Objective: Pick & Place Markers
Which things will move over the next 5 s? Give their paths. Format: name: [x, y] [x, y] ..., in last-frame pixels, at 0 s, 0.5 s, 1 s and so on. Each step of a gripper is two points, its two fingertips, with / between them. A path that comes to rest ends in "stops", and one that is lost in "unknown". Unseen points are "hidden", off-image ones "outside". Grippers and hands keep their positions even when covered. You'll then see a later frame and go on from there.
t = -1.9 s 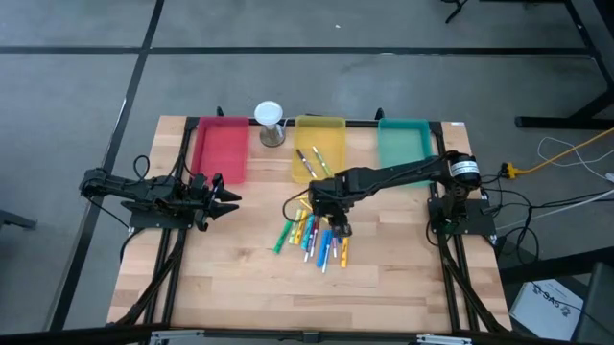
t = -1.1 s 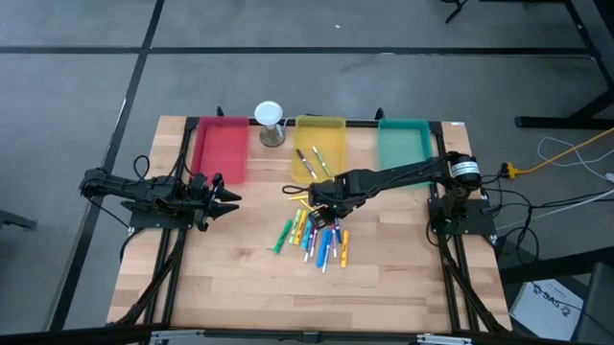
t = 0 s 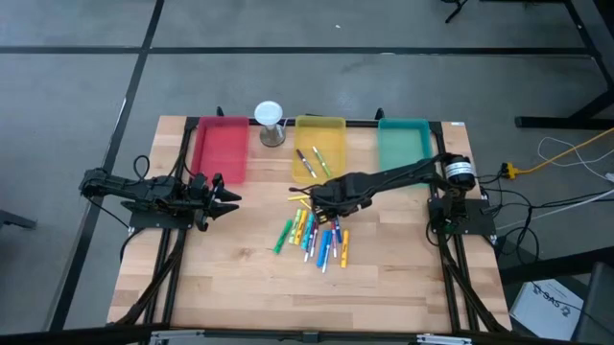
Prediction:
thick yellow marker: [344, 249] [344, 249] [344, 249] [344, 249] [344, 249] [347, 249] [347, 249] [346, 249] [361, 254] [380, 265] [398, 273]
robot's right gripper: [333, 214]/[342, 211] [338, 225]/[346, 221] [338, 226]/[347, 222] [336, 224]/[345, 221] [336, 224]/[344, 220] [338, 223]/[346, 219] [339, 223]/[348, 220] [338, 223]/[346, 220] [340, 222]/[341, 221] stops

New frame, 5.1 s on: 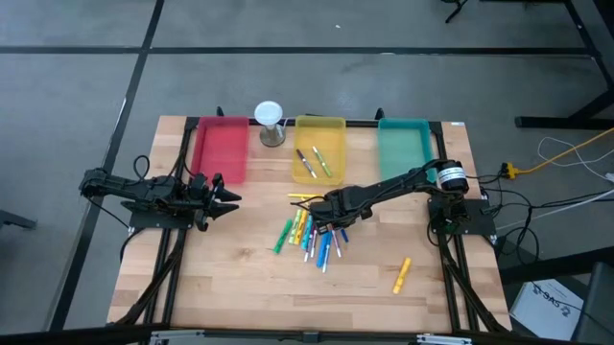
dark blue and white marker: [341, 227] [340, 224] [338, 215] [330, 185] [322, 161] [311, 164] [306, 165] stops
thick yellow marker: [402, 275] [414, 282] [424, 287] [422, 286] [418, 285] [409, 280] [398, 274] [387, 268] [378, 264] [368, 258] [359, 254]
robot's right gripper: [339, 222]/[340, 221] [340, 220]/[341, 219] [333, 211]/[335, 211] [319, 181]/[321, 180] [324, 147]/[326, 146] [321, 144]/[330, 141] [315, 160]/[323, 155] [316, 198]/[322, 191] [322, 227]/[329, 220] [332, 235]/[340, 230] [333, 238]/[341, 233]

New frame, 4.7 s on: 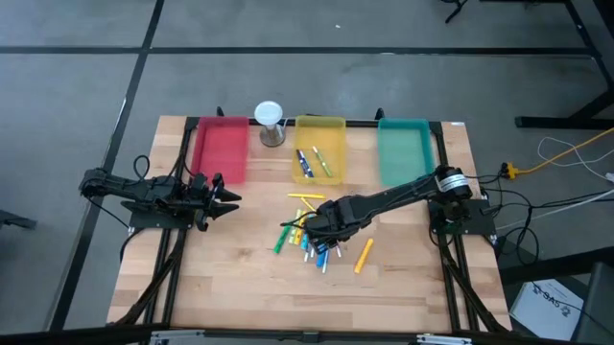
red and white marker: [335, 238] [335, 238] [335, 238] [334, 238] [334, 239] [335, 239] [335, 239] [337, 237] [336, 232] [333, 221] [320, 178]
thick yellow marker: [364, 256] [355, 252] stops
robot's right gripper: [333, 238]/[341, 233] [332, 236]/[341, 231] [332, 234]/[340, 229] [330, 234]/[339, 229] [332, 233]/[340, 229] [333, 234]/[341, 229] [333, 233]/[337, 230] [332, 232]/[334, 231] [333, 231]/[334, 231] [329, 216]/[331, 215] [318, 170]/[319, 170]

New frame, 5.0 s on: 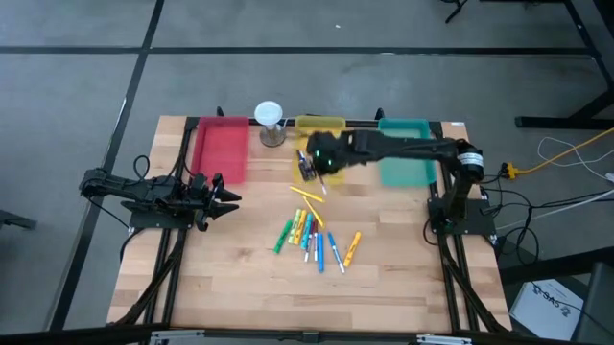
dark blue and white marker: [305, 165] [305, 165] [305, 165] [305, 165] [305, 165] hidden hidden hidden [303, 182] hidden hidden
red and white marker: [319, 175] [319, 151] [323, 150] [321, 159] [313, 163] hidden [309, 181] [309, 181] [309, 181] [309, 179] [308, 171]
yellow tray: [319, 149] [319, 149] [319, 149] [319, 149] [319, 149] [323, 167] [323, 170] [323, 170] [323, 170] [322, 166] [320, 158]
purple and white marker: [304, 163] [304, 163] [304, 163] [303, 163] [303, 163] hidden [304, 181] [304, 181] [304, 181] [304, 179] [304, 171]
green and white marker: hidden [322, 162] [322, 162] hidden hidden hidden [333, 172] [333, 172] [333, 172] [333, 169] [332, 162]
slim yellow highlighter: [307, 195] [307, 195] [307, 195] [307, 195] [307, 195] [307, 205] stops
robot's right gripper: [317, 167]/[318, 166] [317, 140]/[318, 140] [322, 142]/[323, 142] [320, 153]/[321, 152] [312, 169]/[322, 164] [316, 207]/[326, 200] [316, 205]/[325, 197] [308, 211]/[316, 202] [324, 212]/[325, 211] [326, 201]/[326, 201] [326, 187]/[326, 187]

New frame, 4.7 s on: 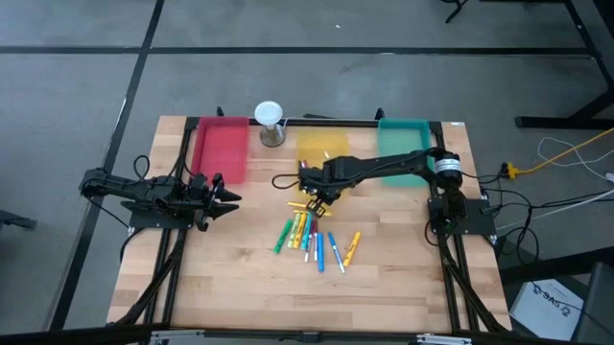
red and white marker: [309, 176] [308, 166] stops
yellow tray: [321, 163] [319, 153] stops
purple and white marker: [304, 176] [303, 166] stops
green and white marker: [333, 167] [332, 157] stops
robot's right gripper: [326, 195]/[326, 195] [326, 183]/[326, 183] [321, 179]/[321, 179] [317, 176]/[317, 176] [316, 189]/[316, 189] [318, 215]/[318, 215] [327, 246]/[327, 246] [330, 249]/[331, 248] [333, 245]/[340, 240] stops

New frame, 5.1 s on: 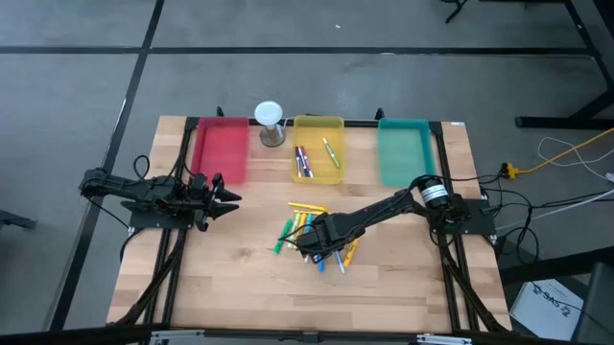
light blue and white marker: [336, 252] [336, 252] [336, 252] [336, 252] [336, 252] [336, 253] [337, 253] [335, 245] [319, 213] [317, 168] [322, 151]
robot's right gripper: [329, 246]/[341, 238] [328, 246]/[340, 239] [329, 249]/[341, 242] [330, 249]/[341, 242] [331, 250]/[338, 246] [333, 249]/[334, 248] [332, 248]/[334, 247] [332, 245]/[333, 243] [314, 211]/[316, 210] [312, 157]/[313, 156] [318, 137]/[320, 137]

